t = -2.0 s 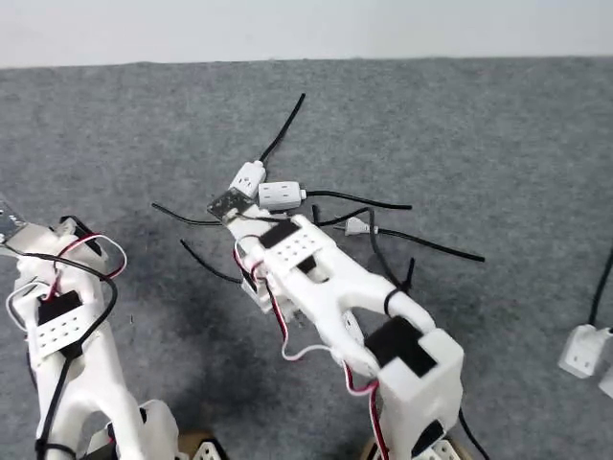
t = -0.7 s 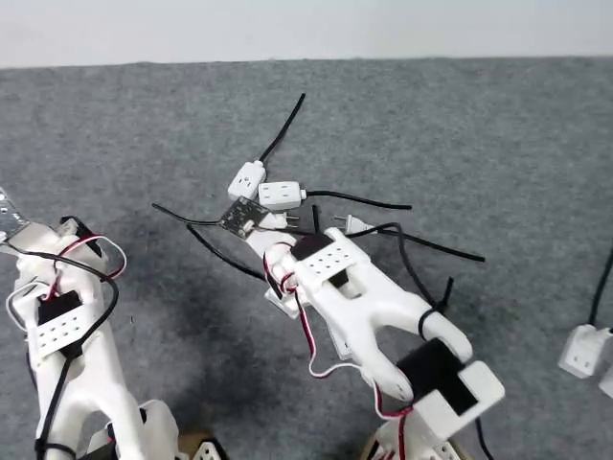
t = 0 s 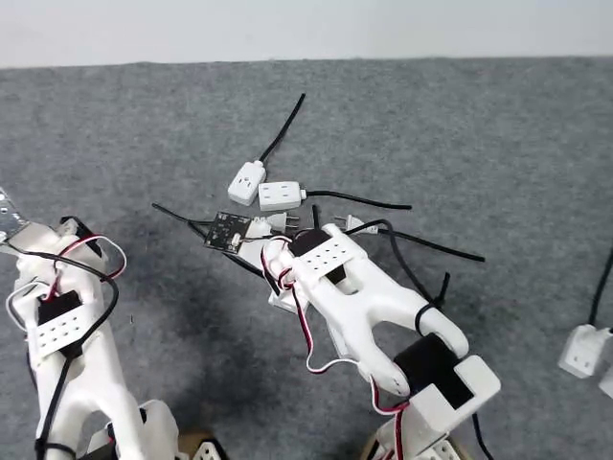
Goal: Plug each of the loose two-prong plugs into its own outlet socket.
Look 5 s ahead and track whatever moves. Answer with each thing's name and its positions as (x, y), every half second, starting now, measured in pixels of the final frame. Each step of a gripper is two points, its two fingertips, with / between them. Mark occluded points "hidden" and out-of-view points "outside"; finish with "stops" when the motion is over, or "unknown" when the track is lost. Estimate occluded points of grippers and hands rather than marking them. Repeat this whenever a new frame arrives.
white two-prong plug: (305, 300) (303, 291) (303, 282) (297, 267) (296, 260) (300, 259) (309, 259) (326, 259) (329, 267) (317, 282) (310, 296)
right gripper: (289, 289)/(309, 304) (287, 286)/(308, 299) (285, 282)/(307, 291) (285, 278)/(307, 284) (286, 273)/(308, 277) (287, 268)/(310, 269) (294, 263)/(317, 263) (311, 260)/(332, 258) (316, 264)/(338, 259) (307, 263)/(317, 279) (308, 276)/(316, 299)

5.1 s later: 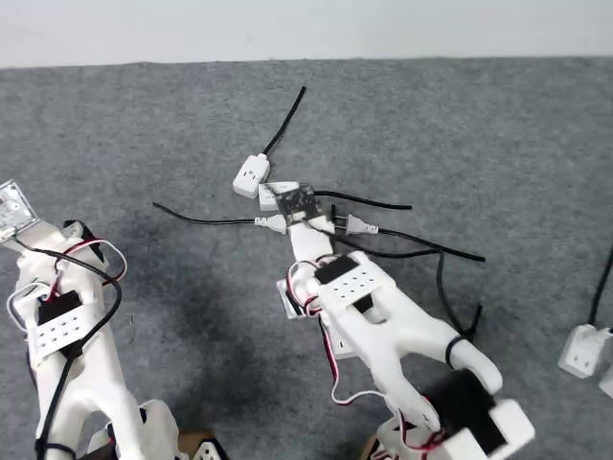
white two-prong plug: (308, 298) (308, 298) (308, 298) (308, 298) (308, 298) (313, 301) (314, 302) (315, 303) (316, 294) (316, 274) (306, 282)
white two-prong plug: (273, 222) (273, 222) (273, 222) (273, 222) (273, 224) (273, 224) (272, 225) (271, 227) (271, 230) (271, 236) (271, 236)
left gripper: (68, 226)/(77, 240) (68, 226)/(77, 240) (68, 226)/(77, 240) (68, 226)/(77, 240) (68, 226)/(77, 240) (68, 226)/(77, 240) (68, 226)/(77, 240) (69, 226)/(77, 240) (94, 233)/(98, 247) (158, 250)/(154, 262) (198, 265)/(190, 274)
right gripper: (309, 280)/(317, 303) (306, 278)/(320, 300) (302, 274)/(315, 295) (306, 277)/(318, 298) (305, 277)/(316, 297) (306, 284)/(316, 298) (306, 287)/(317, 298) (307, 290)/(318, 298) (308, 282)/(319, 289) (309, 263)/(319, 272) (297, 270)/(308, 279)

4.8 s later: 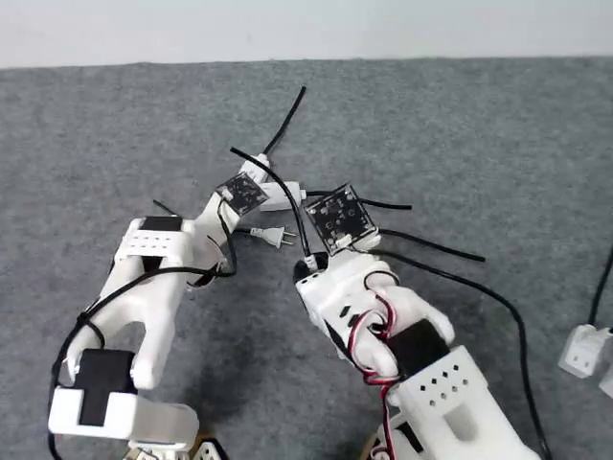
white two-prong plug: (316, 275) (291, 292) (311, 289) (329, 287) (334, 295) (339, 302) (349, 305) (365, 300) (382, 295) (386, 288) (376, 283)
left gripper: (199, 257)/(192, 266) (196, 278)/(188, 286) (184, 261)/(177, 270) (174, 247)/(169, 257) stops
right gripper: (306, 263)/(318, 272) (282, 282)/(293, 289) (301, 277)/(313, 285) (318, 275)/(330, 284) (324, 285)/(335, 293) (330, 295)/(341, 303) (342, 296)/(352, 304) (365, 282)/(372, 294) (388, 269)/(391, 284) (398, 255)/(398, 276) (393, 252)/(392, 278)

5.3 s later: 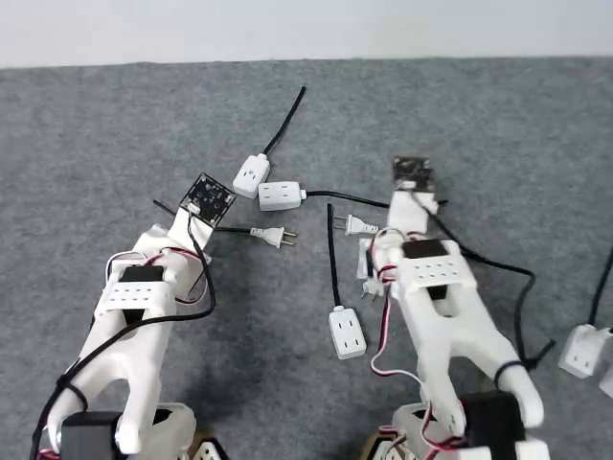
white two-prong plug: (374, 285) (374, 285) (374, 285) (375, 284) (376, 284) (376, 284) (376, 284) (376, 284) (379, 287) (381, 288) (370, 255)
right gripper: (393, 259)/(391, 286) (392, 263)/(390, 289) (394, 263)/(392, 289) (392, 263)/(390, 289) (390, 260)/(388, 286) (392, 260)/(390, 285) (392, 259)/(389, 284) (390, 262)/(387, 284) (388, 269)/(385, 284) (385, 273)/(382, 284) (364, 241)/(373, 249)

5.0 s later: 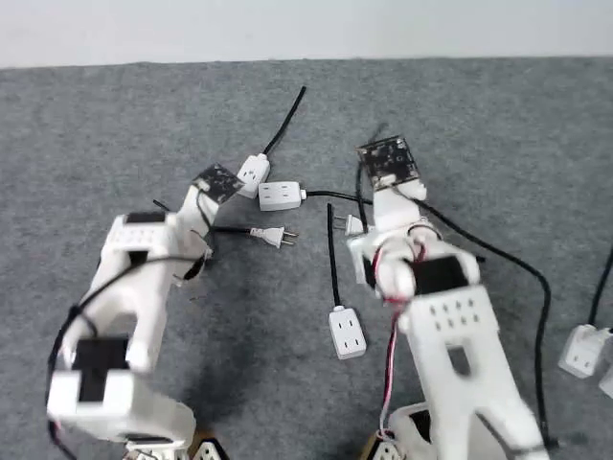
white two-prong plug: (370, 255) (296, 281) (273, 290) (271, 287) (291, 286) (331, 293) (343, 314) (343, 317) (343, 318) stops
left gripper: (184, 257)/(177, 266) (193, 268)/(184, 274) (192, 276)/(182, 282) (192, 276)/(182, 282) (178, 264)/(170, 272) (152, 241)/(149, 253) stops
right gripper: (364, 241)/(373, 249) (286, 266)/(298, 275) (265, 278)/(276, 287) (267, 275)/(277, 283) (288, 273)/(298, 281) (328, 279)/(338, 287) (340, 298)/(351, 306) (341, 301)/(351, 310) (340, 302)/(351, 310) (339, 305)/(351, 313) (342, 308)/(353, 316)

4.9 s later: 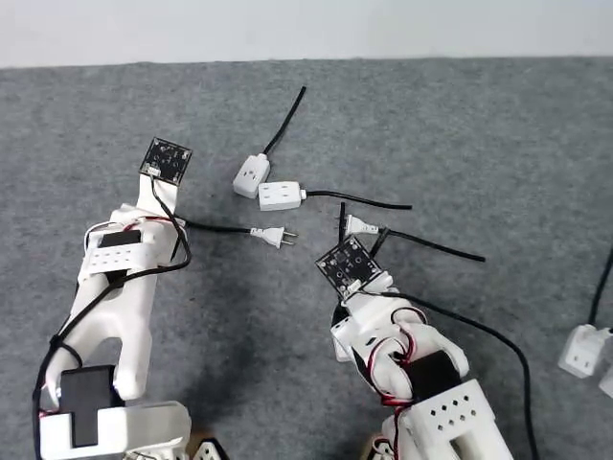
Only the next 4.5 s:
white two-prong plug: (345, 321) (352, 324) (350, 323) (347, 322) (346, 320) (348, 316) (424, 287) (556, 338) (556, 340) (557, 321)
white outlet socket: (347, 335) (349, 334) (346, 333) (344, 332) (343, 331) (343, 329) (414, 297) (546, 345) (544, 343) (543, 312)
right gripper: (340, 308)/(351, 315) (348, 310)/(361, 319) (341, 310)/(358, 323) (334, 309)/(354, 327) (331, 309)/(352, 330) (335, 312)/(351, 331) (413, 282)/(418, 306) (556, 328)/(544, 349) (554, 328)/(541, 349) (569, 299)/(550, 326)

